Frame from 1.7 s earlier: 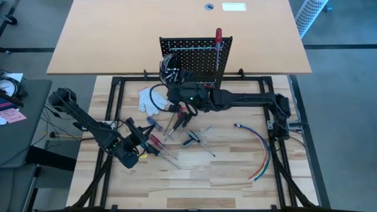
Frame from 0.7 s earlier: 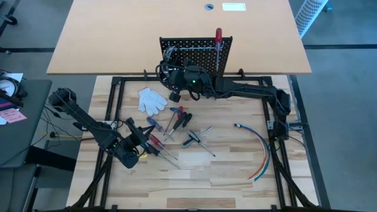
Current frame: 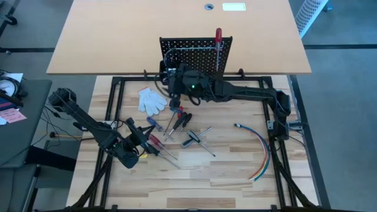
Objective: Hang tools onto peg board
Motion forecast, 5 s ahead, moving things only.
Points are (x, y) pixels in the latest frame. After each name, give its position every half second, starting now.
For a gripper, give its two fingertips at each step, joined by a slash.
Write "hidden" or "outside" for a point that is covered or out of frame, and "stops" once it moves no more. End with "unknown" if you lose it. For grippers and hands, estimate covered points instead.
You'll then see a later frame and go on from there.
gray and black screwdriver: (200, 143) (200, 143) (200, 143) (200, 143) (199, 143) (197, 141) (193, 129) (195, 127) (200, 134) (203, 137) (205, 138)
gray and black screwdriver: (196, 138) (196, 138) (196, 138) (195, 138) (194, 139) (193, 138) (191, 128) (193, 126) (196, 133) (196, 136) (196, 138)
robot's right gripper: (162, 88)/(165, 78) (160, 107)/(160, 95) (197, 134)/(196, 125) (200, 145)/(201, 138) (194, 141)/(195, 135) (189, 140)/(191, 135) (191, 132)/(192, 129) (196, 119)/(197, 116) (196, 137)/(198, 133) (194, 137)/(196, 131) (196, 135)/(197, 131)

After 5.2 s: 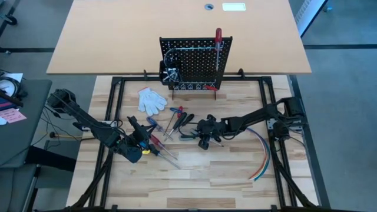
gray and black screwdriver: (205, 138) (203, 127) (209, 117) (210, 92) (210, 58) (209, 47) (207, 43) (205, 43) (203, 45) stops
robot's right gripper: (196, 135)/(197, 131) (194, 122)/(195, 118) (204, 111)/(207, 108) (207, 91)/(210, 88) (205, 51)/(209, 48) (211, 36)/(215, 34) (205, 36)/(210, 33) (202, 38)/(210, 33) (199, 43)/(208, 37) (191, 50)/(198, 42) (178, 47)/(180, 43)

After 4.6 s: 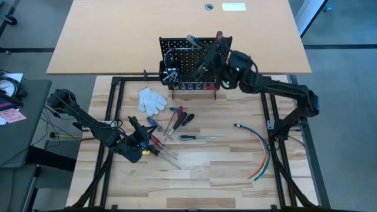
gray and black screwdriver: (201, 47) (202, 45) (203, 43) (205, 42) (207, 43) stops
robot's right gripper: (188, 51)/(195, 42) (177, 45)/(178, 44) (189, 36)/(189, 36) (201, 30)/(201, 30) (206, 31)/(206, 31) (200, 37)/(201, 35) (193, 94)/(192, 88) (197, 146)/(195, 142) (196, 146)/(195, 139) (186, 143)/(185, 135) (187, 136)/(187, 136)

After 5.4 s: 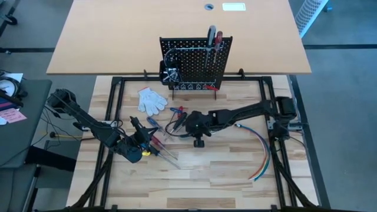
gray and black screwdriver: (196, 134) (196, 136) (196, 137) (194, 128) (200, 88) (201, 54) (199, 43) (200, 42) (200, 44) stops
robot's right gripper: (188, 134)/(188, 133) (197, 141)/(196, 134) (195, 140)/(195, 137) (191, 134)/(192, 131) (196, 86)/(198, 83) (196, 54)/(199, 52) (197, 45)/(200, 43) (198, 44)/(202, 41) (197, 46)/(202, 43) (196, 47)/(203, 42) (199, 44)/(203, 41)

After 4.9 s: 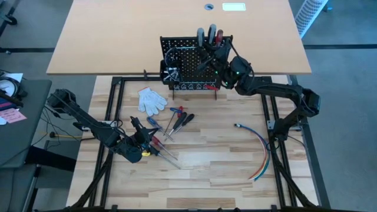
clear safety glasses: (172, 58) (172, 59) (172, 60) (171, 65) stops
robot's right gripper: (198, 44)/(203, 41) (201, 43)/(204, 41) (198, 46)/(203, 42) (198, 44)/(207, 38) (195, 49)/(203, 43) (193, 58)/(201, 51) (185, 122)/(186, 112) (173, 149)/(173, 140) (163, 137)/(165, 130) (167, 134)/(168, 131) (171, 131)/(171, 130)

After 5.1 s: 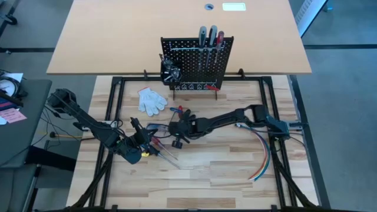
blue and clear screwdriver: (163, 130) (176, 117) (190, 87) (194, 63) (190, 47) (184, 62) (178, 77) (185, 96) (193, 89) (184, 49) (187, 40)
robot's right gripper: (173, 131)/(173, 130) (189, 123)/(189, 123) (193, 105)/(194, 104) (200, 65)/(201, 65) (190, 60)/(191, 60) (192, 58)/(192, 57) (187, 68)/(187, 67) (194, 106)/(195, 106) (197, 97)/(197, 96) (187, 63)/(188, 63) (189, 54)/(190, 53)

